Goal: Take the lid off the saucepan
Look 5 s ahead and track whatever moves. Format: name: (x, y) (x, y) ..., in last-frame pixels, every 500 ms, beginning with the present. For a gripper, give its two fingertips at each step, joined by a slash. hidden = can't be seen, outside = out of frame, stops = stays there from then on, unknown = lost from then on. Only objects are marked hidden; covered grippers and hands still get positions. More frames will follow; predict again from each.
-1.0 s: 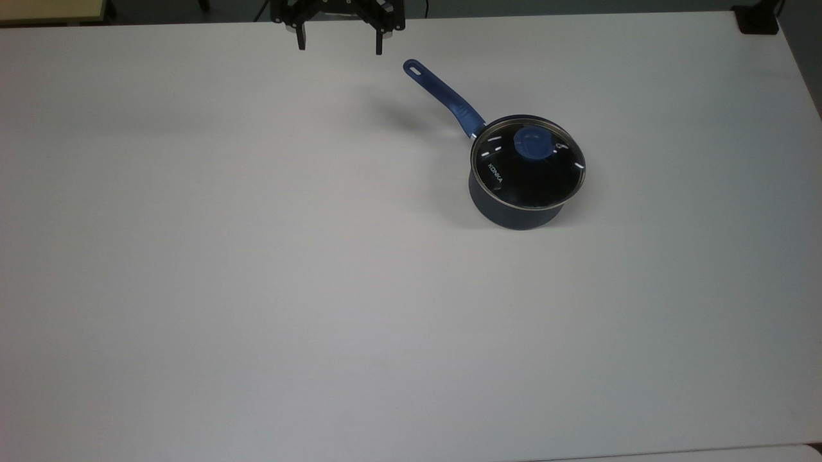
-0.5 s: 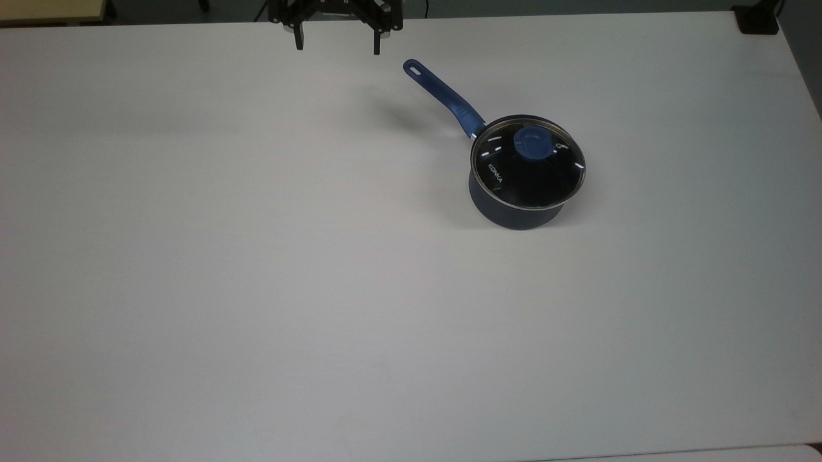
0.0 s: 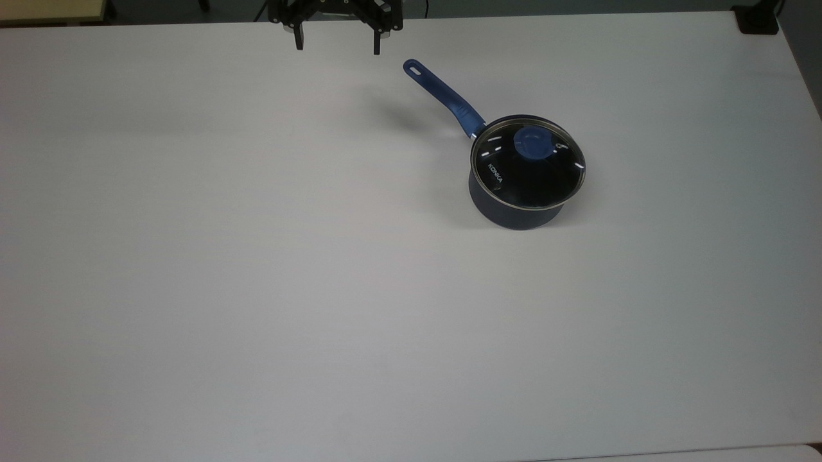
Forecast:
glass lid with blue knob: (528, 160) (528, 160) (528, 160) (528, 160) (528, 160) (539, 164) (535, 167) (489, 170) (399, 181) (369, 193) (355, 204)
gripper: (304, 45)/(374, 50) (318, 47)/(387, 49) (415, 70)/(478, 61) (494, 121)/(553, 111) (516, 136)/(574, 127) (522, 152)/(559, 146) (521, 153)/(558, 148) (470, 154)/(509, 152) (375, 166)/(415, 167) (351, 178)/(386, 179) (338, 186)/(372, 187)

